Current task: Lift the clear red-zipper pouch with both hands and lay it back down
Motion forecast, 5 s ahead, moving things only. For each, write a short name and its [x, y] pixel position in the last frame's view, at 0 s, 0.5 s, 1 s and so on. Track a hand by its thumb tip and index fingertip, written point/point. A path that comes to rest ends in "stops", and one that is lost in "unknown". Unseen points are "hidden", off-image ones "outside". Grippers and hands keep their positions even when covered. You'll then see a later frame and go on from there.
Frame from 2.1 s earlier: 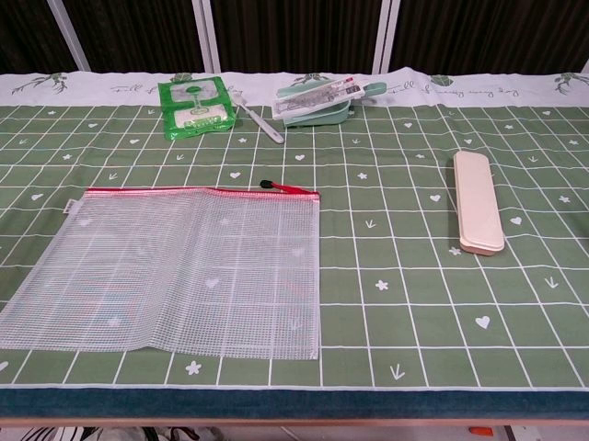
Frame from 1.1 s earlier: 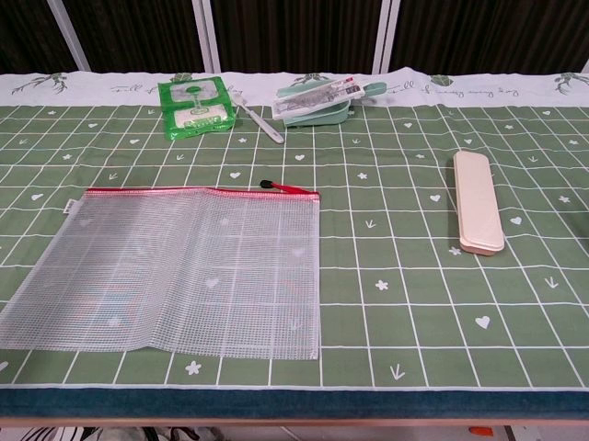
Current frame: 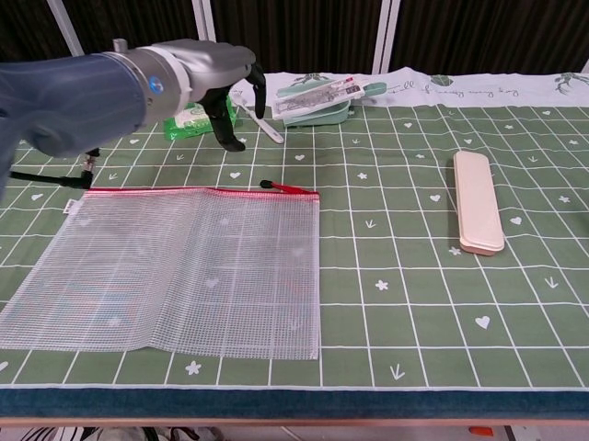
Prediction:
clear mesh pouch with red zipper: [177, 275] [177, 275] [177, 275] [177, 275] [177, 275] [176, 275] [176, 273] [187, 259] [219, 238] [244, 223] [264, 210]
left robot hand: [242, 148]/[260, 116] [263, 173]/[277, 149] [269, 188]/[280, 169] [270, 193]/[280, 181] [272, 195]/[281, 184] [272, 189]/[280, 180] [278, 161]/[287, 152] [297, 104]/[307, 96] [308, 57]/[321, 48] [317, 27]/[331, 18] [328, 5]/[342, 1]
right robot hand: outside outside outside outside outside outside outside outside outside [437, 117]/[439, 84] [356, 91]/[367, 78]

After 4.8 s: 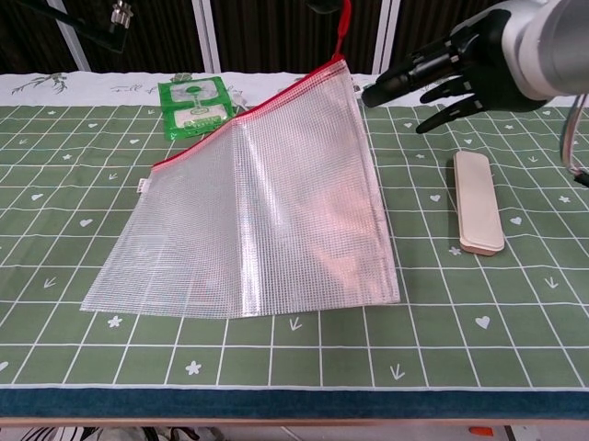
clear mesh pouch with red zipper: [260, 212] [268, 208] [271, 203] [271, 201] [272, 199] [273, 199] [275, 190] [283, 174] [308, 156] [333, 138] [330, 108]
left robot hand: [327, 8]/[341, 1] [330, 2]/[344, 0] outside outside outside outside [311, 0]/[324, 0] [284, 15]/[297, 6] [264, 18]/[279, 9] [243, 13]/[258, 4] [190, 12]/[204, 3]
right robot hand: [366, 98]/[377, 83] [344, 82]/[356, 73] [339, 69]/[350, 65] [339, 57]/[348, 54] [338, 50]/[347, 47] [340, 47]/[348, 43] [334, 31]/[342, 27] [331, 2]/[339, 2] [346, 0]/[354, 0] [378, 0]/[386, 0] [427, 0]/[437, 0]

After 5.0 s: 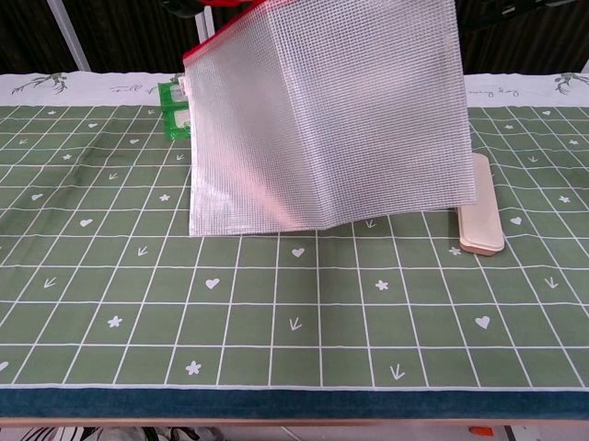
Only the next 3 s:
clear mesh pouch with red zipper: [329, 106] [314, 88] [320, 81] [318, 80] [344, 140] [329, 163] [329, 163]
left robot hand: [186, 12]/[201, 3] outside [75, 0]/[92, 0] [72, 4]/[88, 0] [78, 20]/[99, 0] [3, 94]/[0, 41] outside
right robot hand: [431, 0]/[440, 0] [456, 0]/[465, 0] [472, 0]/[481, 0] [471, 0]/[480, 0] [457, 6]/[471, 0] [569, 90]/[587, 51] outside

